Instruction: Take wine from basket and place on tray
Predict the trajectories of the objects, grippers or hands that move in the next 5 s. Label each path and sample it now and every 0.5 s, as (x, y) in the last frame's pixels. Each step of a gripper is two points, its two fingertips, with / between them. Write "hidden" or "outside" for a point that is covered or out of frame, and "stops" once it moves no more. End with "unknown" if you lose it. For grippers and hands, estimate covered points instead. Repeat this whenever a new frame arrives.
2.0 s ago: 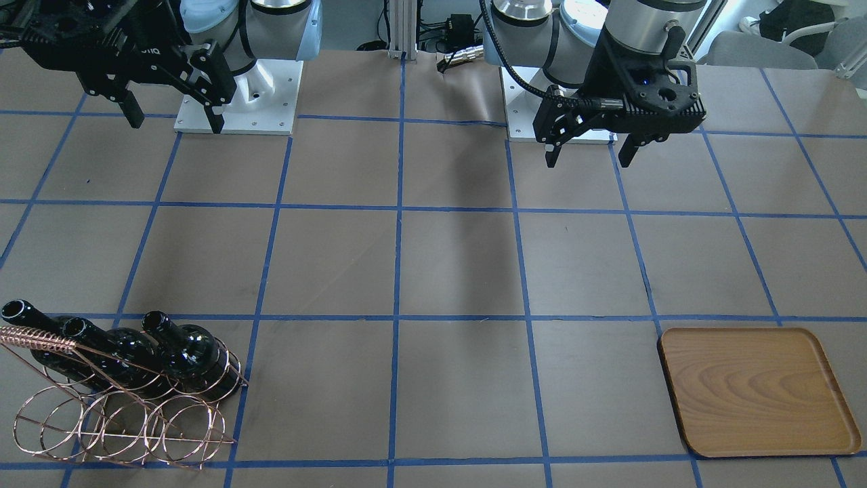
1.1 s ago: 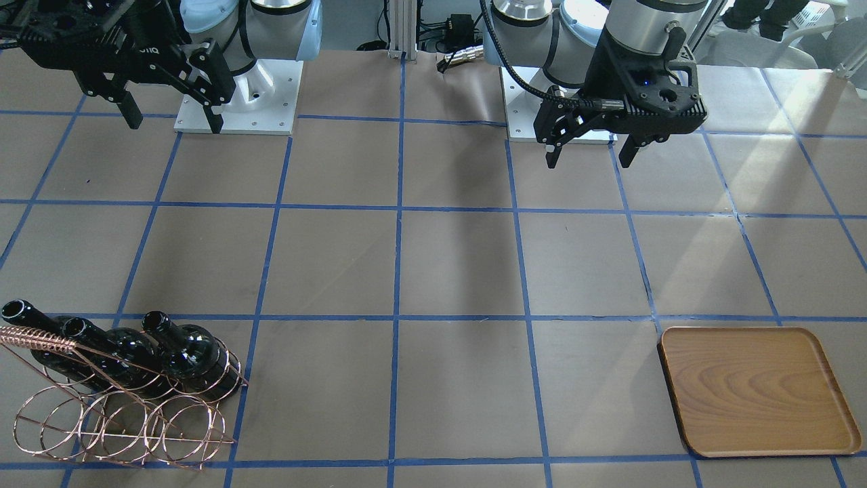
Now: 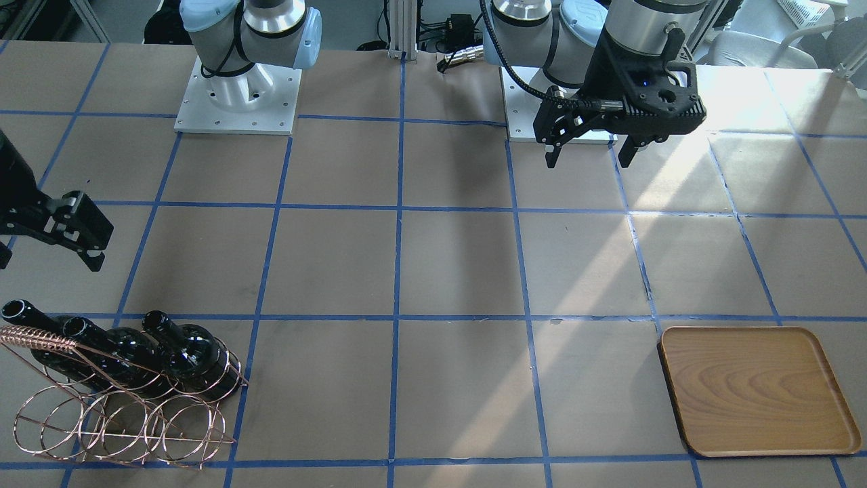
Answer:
dark wine bottle: (122, 354) (122, 354) (122, 354) (122, 354) (122, 354) (116, 337) (103, 300) (140, 268) (226, 249) (301, 244) (375, 240)
robot's left gripper: (618, 164)/(551, 164) (618, 165)/(551, 165) (617, 165)/(550, 165) (622, 165)/(555, 165) (621, 165)/(554, 165) (620, 165)/(553, 165) (619, 166)/(552, 165) (623, 166)/(556, 166) (625, 166)/(558, 166) (629, 166)/(562, 167) (646, 168)/(579, 169)
robot's right gripper: (97, 258)/(8, 255) (110, 306)/(35, 303) (119, 322)/(51, 320) (119, 336)/(56, 334) (107, 338)/(74, 337) (94, 334)/(68, 333) (59, 277)/(29, 276) (92, 208)/(64, 205) (235, 223)/(212, 218) (368, 233)/(347, 227) (419, 221)/(400, 215)

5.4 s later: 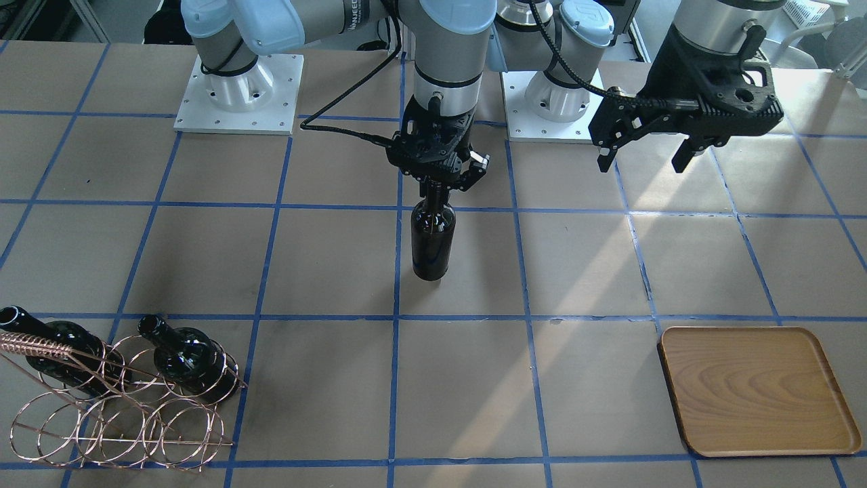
robot's left gripper: (672, 170)/(604, 169) (701, 170)/(633, 169) (700, 167)/(632, 166) (698, 166)/(631, 165) (694, 164)/(628, 163) (691, 164)/(625, 163) (688, 170)/(623, 168) (643, 168)/(576, 163) (539, 163)/(475, 155) (471, 183)/(412, 172) (458, 193)/(408, 182)
robot's right gripper: (443, 200)/(424, 195) (447, 194)/(429, 188) (442, 194)/(424, 188) (443, 195)/(425, 189) (443, 197)/(424, 191) (450, 200)/(408, 188) (428, 181)/(367, 171) (286, 169)/(214, 162) (206, 144)/(130, 138) (212, 130)/(135, 128) (215, 124)/(137, 125)

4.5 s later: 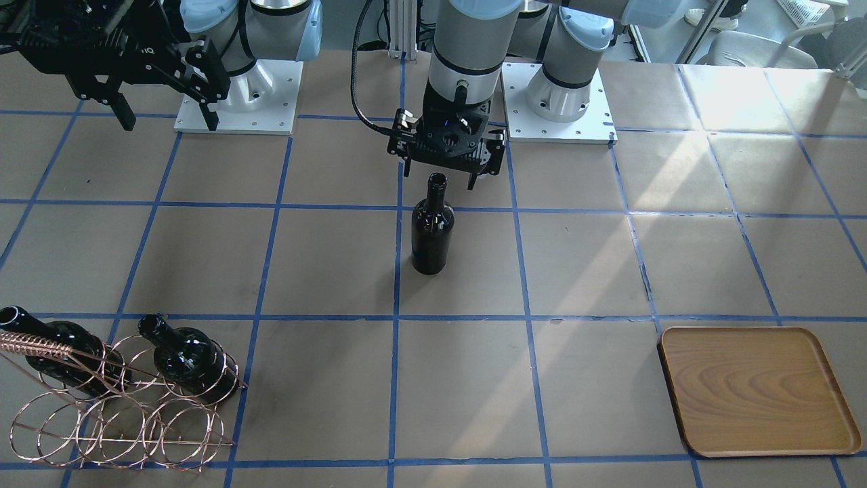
dark wine bottle: (431, 232) (430, 231) (429, 231) (433, 233) (462, 248) (527, 271) (630, 303) (734, 336) (801, 360) (797, 372) (797, 377)
robot's left gripper: (469, 185)/(410, 173) (458, 193)/(409, 183) (454, 196)/(415, 187) (443, 199)/(423, 194) (461, 203)/(440, 200) (554, 234)/(531, 231) (718, 269)/(694, 266) (836, 297)/(811, 292) outside/(847, 327) (864, 347)/(841, 342) outside/(835, 336)

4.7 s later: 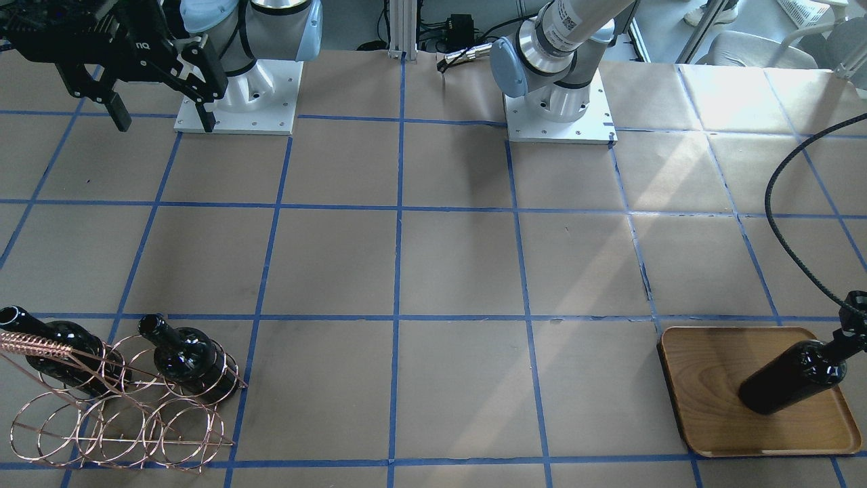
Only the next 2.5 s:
robot's left gripper: (863, 347)/(839, 341) outside/(832, 328) (858, 291)/(796, 287) (760, 236)/(694, 236) (657, 185)/(588, 183) (622, 168)/(553, 164)

